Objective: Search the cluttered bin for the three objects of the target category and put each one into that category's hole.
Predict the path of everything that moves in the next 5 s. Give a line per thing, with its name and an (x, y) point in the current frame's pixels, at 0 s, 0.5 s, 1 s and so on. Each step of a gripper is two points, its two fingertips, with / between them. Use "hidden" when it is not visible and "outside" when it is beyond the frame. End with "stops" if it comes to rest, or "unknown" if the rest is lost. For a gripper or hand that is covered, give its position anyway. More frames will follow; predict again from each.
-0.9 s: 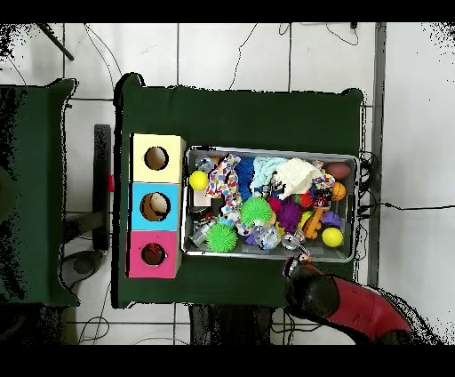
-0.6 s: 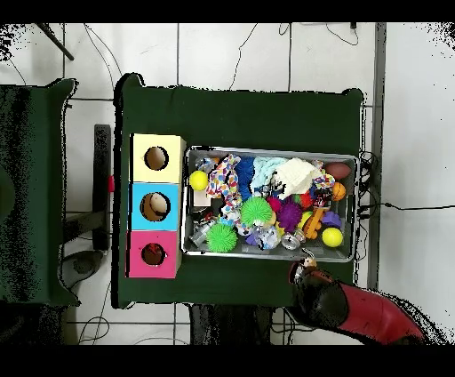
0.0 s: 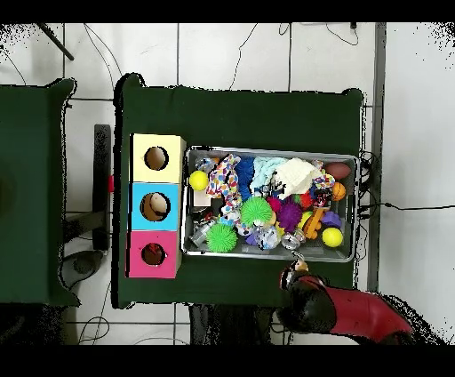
small tan doll keychain: (299, 269) (265, 270) (227, 277) (199, 295) (183, 305) (167, 305) (158, 306) (159, 309) (159, 312) (155, 297) (152, 283)
gripper: (296, 272)/(296, 272) (262, 273)/(262, 273) (226, 282)/(226, 282) (196, 301)/(196, 301) (181, 307)/(181, 307) (162, 308)/(162, 308) (157, 310)/(157, 310) (159, 311)/(159, 311) (158, 315)/(158, 316) (154, 299)/(154, 299) (149, 281)/(150, 281)

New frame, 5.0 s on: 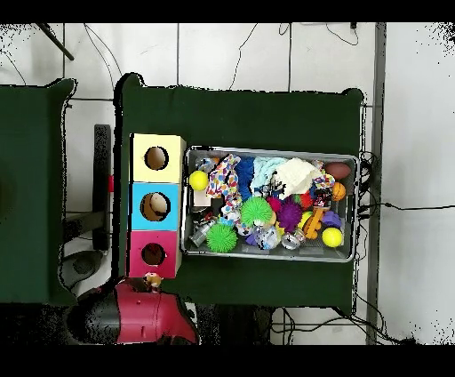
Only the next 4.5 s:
small tan doll keychain: (152, 282) (151, 283) (149, 282) (145, 274) (144, 259) (151, 249) (157, 247) (159, 245) hidden hidden
gripper: (150, 281)/(150, 281) (148, 284)/(148, 284) (148, 285)/(148, 285) (144, 279)/(144, 279) (141, 264)/(141, 264) (148, 252)/(148, 252) (161, 246)/(163, 247) (163, 242)/(177, 250) (166, 242)/(180, 249) (168, 242)/(183, 249)

